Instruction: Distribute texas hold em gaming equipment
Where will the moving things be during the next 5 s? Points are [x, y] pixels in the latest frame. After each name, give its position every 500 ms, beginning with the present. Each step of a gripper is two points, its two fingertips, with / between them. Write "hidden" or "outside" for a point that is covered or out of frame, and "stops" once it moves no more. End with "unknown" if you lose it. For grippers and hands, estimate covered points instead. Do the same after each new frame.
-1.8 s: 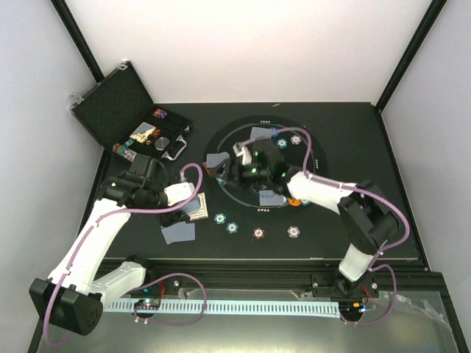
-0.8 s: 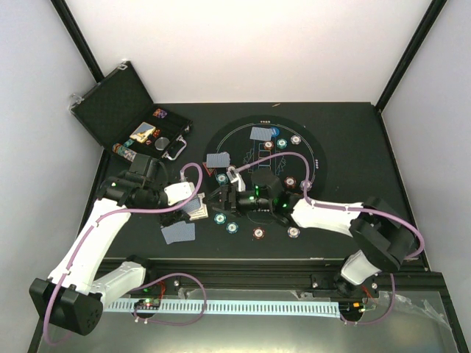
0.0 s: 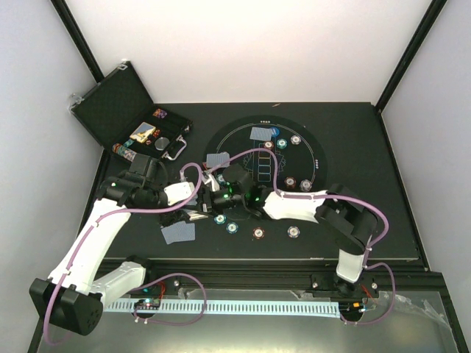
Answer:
blue-backed playing card: [194, 203] [196, 201] [210, 190] [240, 159] [262, 132] stops
right gripper: [191, 205]/[192, 207] [197, 196]/[199, 198] [204, 190]/[205, 191] [238, 157]/[240, 158] [264, 127]/[266, 129] [270, 128]/[272, 132] [256, 147]/[259, 152] [216, 190]/[219, 193] [198, 198]/[201, 202] [190, 205]/[191, 207] [196, 200]/[198, 202]

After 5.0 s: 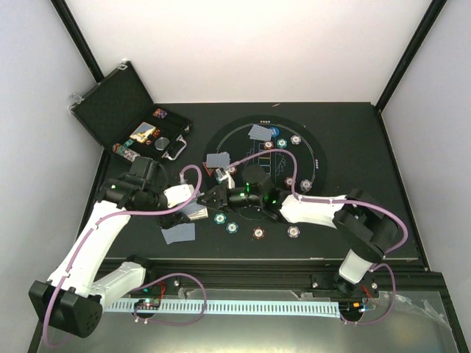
blue-backed playing card: [194, 204] [203, 202] [254, 193] [272, 198] hidden hidden hidden hidden [271, 199] stops
blue-backed face card: hidden [191, 207] [188, 207] [188, 207] [188, 207] [189, 207] [193, 205] [193, 205] [198, 203] [219, 185] [243, 163]
right gripper: [197, 200]/[198, 201] [209, 198]/[210, 199] [260, 191]/[262, 192] [274, 194]/[276, 196] [236, 195]/[239, 199] [198, 201]/[202, 205] [189, 206]/[192, 209] [192, 202]/[194, 204] [198, 199]/[200, 200] [219, 184]/[221, 185] [243, 167]/[245, 168]

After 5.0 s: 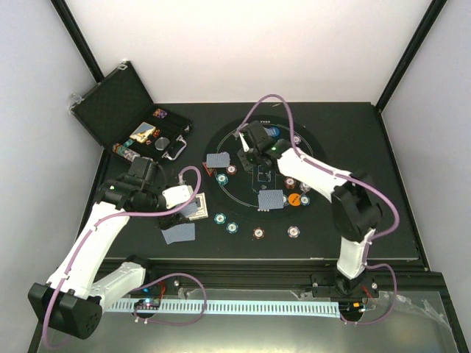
blue-backed face card: [186, 208] [186, 208] [186, 208] [186, 208] [185, 215] [185, 215] [190, 212] [191, 211] [195, 208] [200, 203] [212, 193]
right gripper: [245, 166]/[247, 167] [244, 174]/[246, 175] [242, 174]/[246, 177] [242, 176]/[252, 180] [234, 186]/[241, 197] [205, 208]/[209, 213] [190, 212]/[193, 215] [186, 213]/[188, 215] [190, 210]/[191, 212] [196, 204]/[198, 206] [209, 195]/[211, 196]

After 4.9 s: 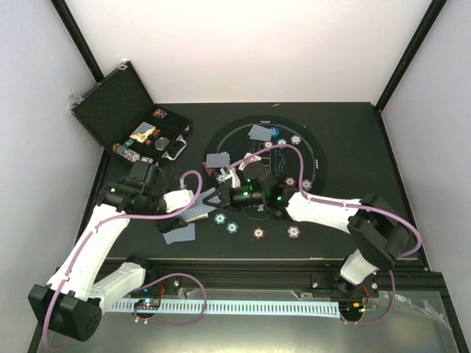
blue-backed face card: [206, 199] [229, 177] [247, 160] [249, 162] [251, 165] stops
right gripper: [202, 200]/[204, 201] [228, 180]/[230, 181] [246, 167]/[249, 169] [241, 175]/[248, 182] [236, 184]/[247, 194] [245, 173]/[251, 181] [249, 162]/[252, 168] [250, 155]/[253, 162] [235, 164]/[239, 170] [211, 185]/[215, 189] [188, 208]/[192, 211]

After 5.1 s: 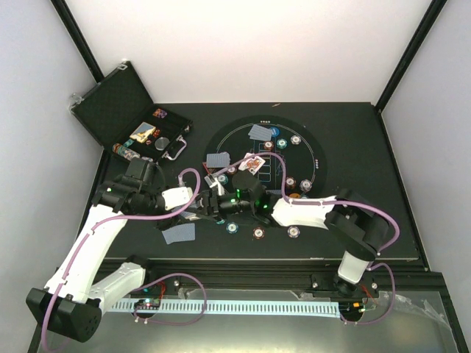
right gripper: [187, 208]/[191, 212] [185, 213]/[186, 214] [195, 202]/[196, 203] [207, 198]/[208, 200] [205, 196]/[208, 201] [191, 201]/[194, 206] [189, 207]/[191, 209] [196, 198]/[199, 201] [188, 208]/[190, 211] stops

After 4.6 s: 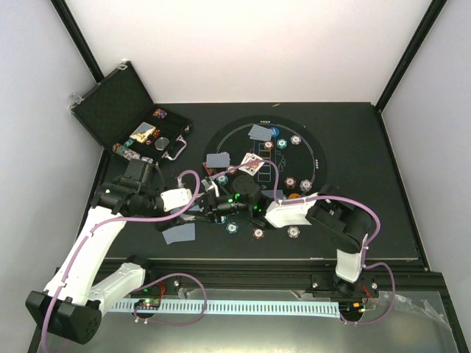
blue-backed playing card: [191, 208] [191, 208] [191, 208] [191, 208] [191, 208] [193, 206] [203, 202] [215, 195] [243, 161] hidden hidden
right gripper: [185, 213]/[187, 215] [187, 209]/[189, 211] [190, 205]/[191, 207] [195, 201]/[197, 204] [189, 206]/[191, 208] [191, 204]/[193, 205] [198, 200]/[200, 201] [211, 193]/[213, 194] [242, 165]/[244, 166] [250, 165]/[252, 166] [248, 174]/[253, 178]

